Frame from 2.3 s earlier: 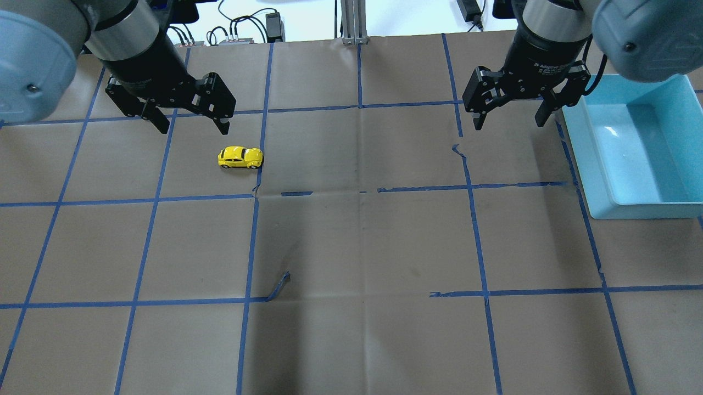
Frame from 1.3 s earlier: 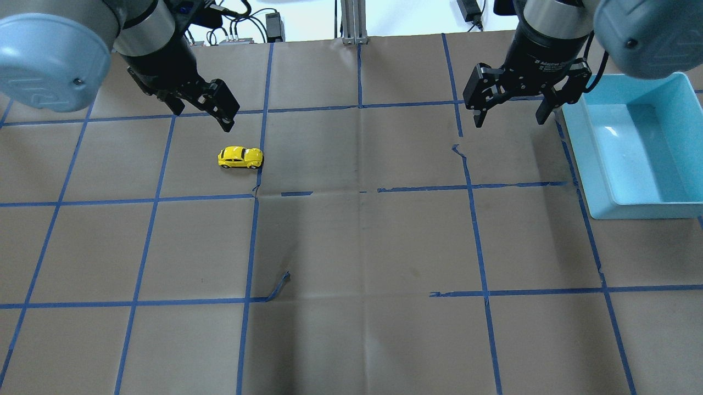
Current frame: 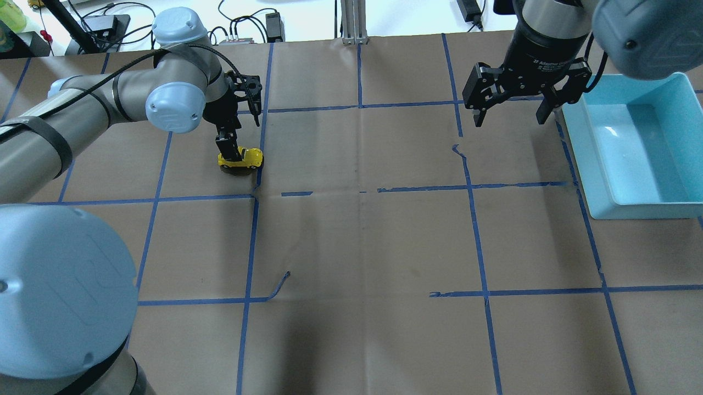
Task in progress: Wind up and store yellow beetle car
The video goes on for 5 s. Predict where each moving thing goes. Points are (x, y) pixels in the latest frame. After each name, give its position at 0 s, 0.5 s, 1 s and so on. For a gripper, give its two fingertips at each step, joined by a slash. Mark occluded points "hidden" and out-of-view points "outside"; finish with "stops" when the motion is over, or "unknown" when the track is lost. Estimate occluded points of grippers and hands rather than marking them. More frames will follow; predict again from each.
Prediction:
yellow beetle toy car: (241, 158) (241, 158) (240, 157) (240, 156) (243, 155) (245, 155) (243, 155) (240, 155) (236, 155) (231, 154) (227, 154)
robot's left gripper: (238, 130)/(238, 160) (242, 137)/(240, 165) (243, 140)/(240, 165) (242, 145)/(241, 158) (246, 142)/(244, 155) (248, 145)/(246, 158) (247, 146)/(244, 159) (244, 146)/(242, 159) (240, 146)/(237, 158) (234, 146)/(231, 159) (230, 145)/(227, 157)
robot's right gripper: (480, 123)/(536, 120) (479, 123)/(535, 121) (476, 124)/(532, 122) (479, 113)/(535, 111) (480, 104)/(538, 102) (478, 109)/(535, 106) (478, 110)/(535, 107) (477, 111)/(533, 108) (475, 118)/(532, 115) stops

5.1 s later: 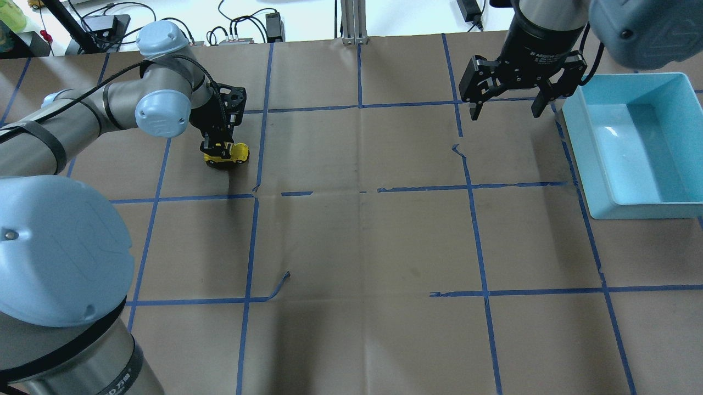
yellow beetle toy car: (226, 154) (220, 154) (215, 154) (214, 154) (210, 155) (217, 154) (267, 152) (381, 146) (477, 139) (516, 136) (539, 134)
robot's left gripper: (230, 145)/(227, 157) (224, 144)/(221, 157) (218, 145)/(215, 158) (217, 145)/(214, 158) (214, 146)/(211, 159) (214, 141)/(210, 158) (214, 113)/(214, 145) (207, 86)/(238, 114) (185, 97)/(235, 106) (181, 101)/(233, 106) (180, 101)/(233, 105)

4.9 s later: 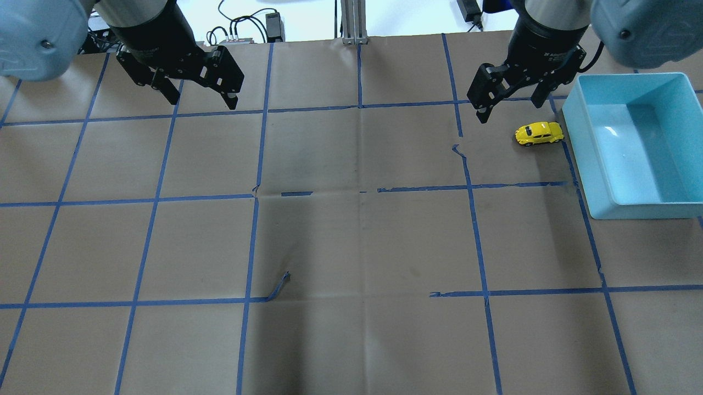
robot's right gripper: (483, 119)/(533, 105) (507, 122)/(543, 98) (553, 117)/(576, 87) (565, 121)/(574, 88) (562, 139)/(556, 106) (552, 143)/(544, 110) (549, 140)/(538, 109) (555, 145)/(542, 114) (552, 147)/(539, 117) (549, 147)/(539, 119) (548, 139)/(545, 124)

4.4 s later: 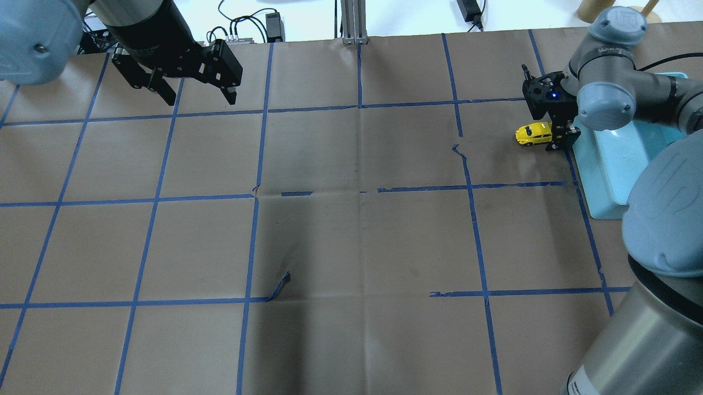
yellow beetle toy car: (539, 134) (543, 129) (548, 120) (563, 99) (604, 86) (641, 87) (651, 105) (647, 126) (636, 148) (625, 170) (625, 172)
robot's right gripper: (550, 148)/(539, 119) (548, 140)/(544, 126) (550, 127)/(548, 111) (564, 104)/(567, 89) (601, 88)/(613, 75) (638, 85)/(657, 79) (646, 98)/(668, 99) (641, 129)/(662, 130) (629, 154)/(649, 154) (626, 147)/(667, 147) (631, 108)/(679, 111)

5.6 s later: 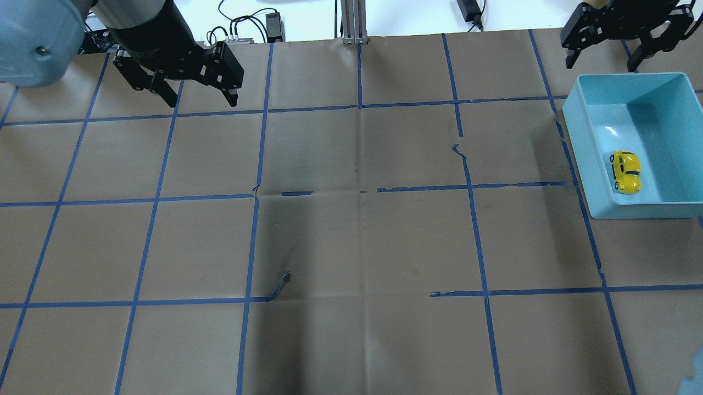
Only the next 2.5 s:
robot's right gripper: (570, 65)/(627, 68) (530, 103)/(590, 106) (510, 115)/(569, 117) (499, 119)/(557, 122) stops

